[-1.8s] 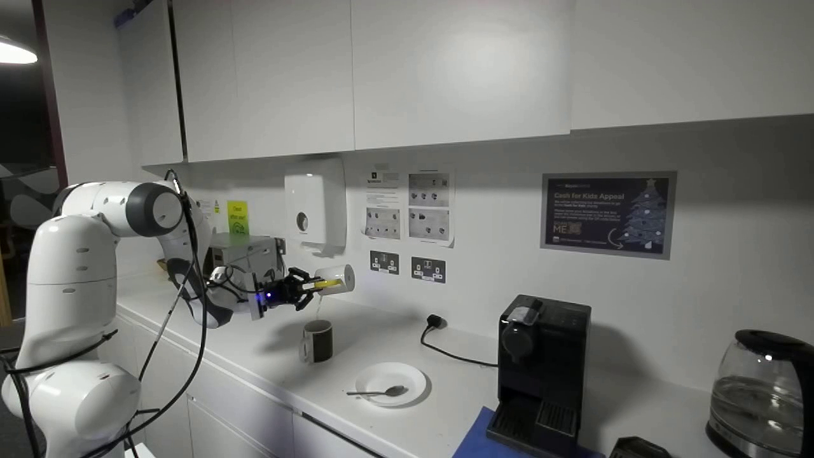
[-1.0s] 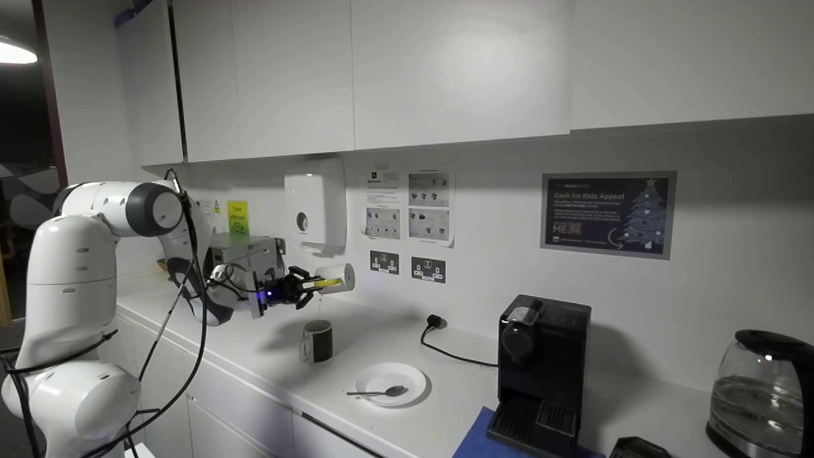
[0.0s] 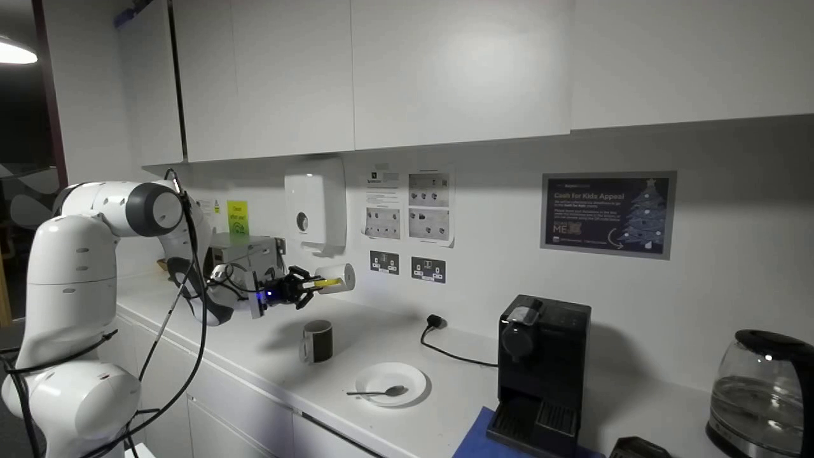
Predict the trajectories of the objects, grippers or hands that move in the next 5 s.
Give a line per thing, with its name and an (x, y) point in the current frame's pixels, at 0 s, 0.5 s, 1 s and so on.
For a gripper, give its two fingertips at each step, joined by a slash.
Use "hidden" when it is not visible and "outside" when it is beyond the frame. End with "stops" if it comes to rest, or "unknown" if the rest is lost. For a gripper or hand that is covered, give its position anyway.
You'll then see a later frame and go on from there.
white mug with yellow handle: (334, 279) (334, 279) (334, 279) (334, 279) (334, 276) (334, 269) (335, 260) (337, 260) (340, 265) (343, 271) (346, 278)
gripper: (322, 279)/(323, 285) (322, 279)/(323, 285) (322, 280)/(323, 285) (322, 280)/(323, 285) (321, 277)/(322, 282) (319, 270)/(320, 275) (320, 262)/(319, 267) (325, 254)/(324, 259) (329, 258)/(327, 263) (331, 268)/(328, 271) (333, 276)/(330, 279)

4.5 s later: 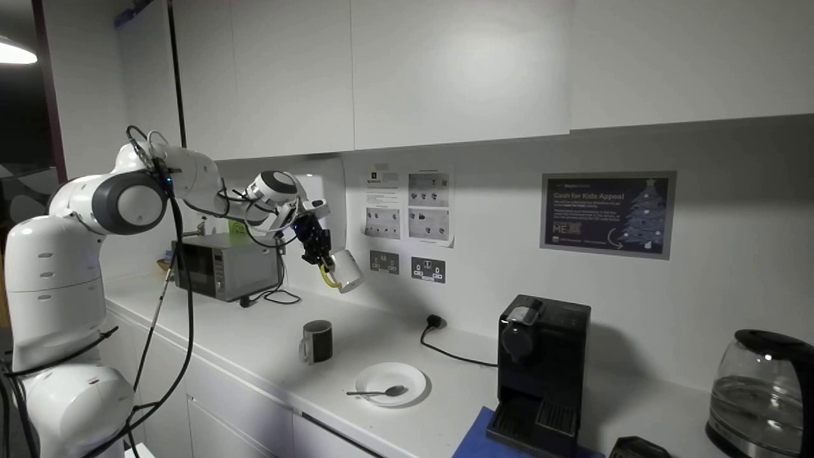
white mug with yellow handle: (343, 271) (347, 278) (348, 285) (348, 292) (347, 298) (348, 308) (351, 316) (354, 321) (354, 329) (354, 336) (354, 343)
gripper: (331, 268)/(328, 272) (334, 277)/(330, 280) (338, 283)/(335, 285) (337, 290)/(333, 291) (337, 296)/(333, 296) (338, 308)/(334, 308) (343, 316)/(339, 316) (348, 323)/(344, 322) (349, 331)/(345, 330) (348, 340)/(343, 339) (347, 345)/(343, 345)

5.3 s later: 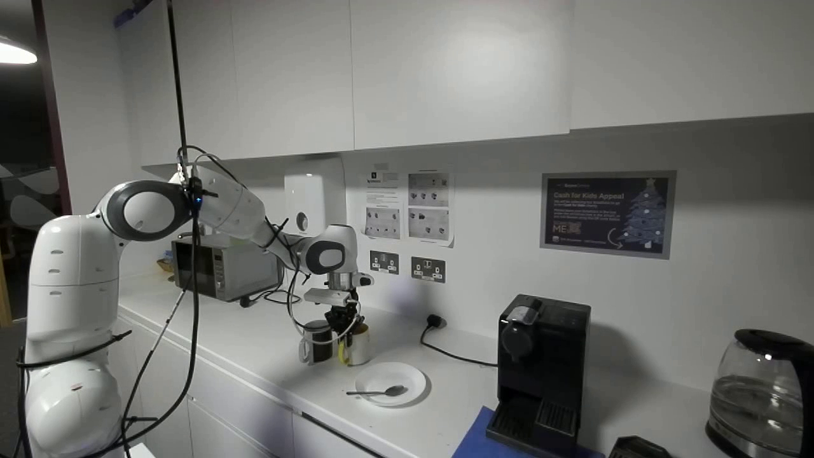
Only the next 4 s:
gripper: (348, 348)/(343, 347) (350, 349)/(343, 348) (357, 347)/(337, 344) (360, 334)/(336, 331) (355, 315)/(331, 312) (348, 294)/(323, 293) (333, 278)/(308, 278) (317, 272)/(291, 272) (310, 268)/(285, 268)

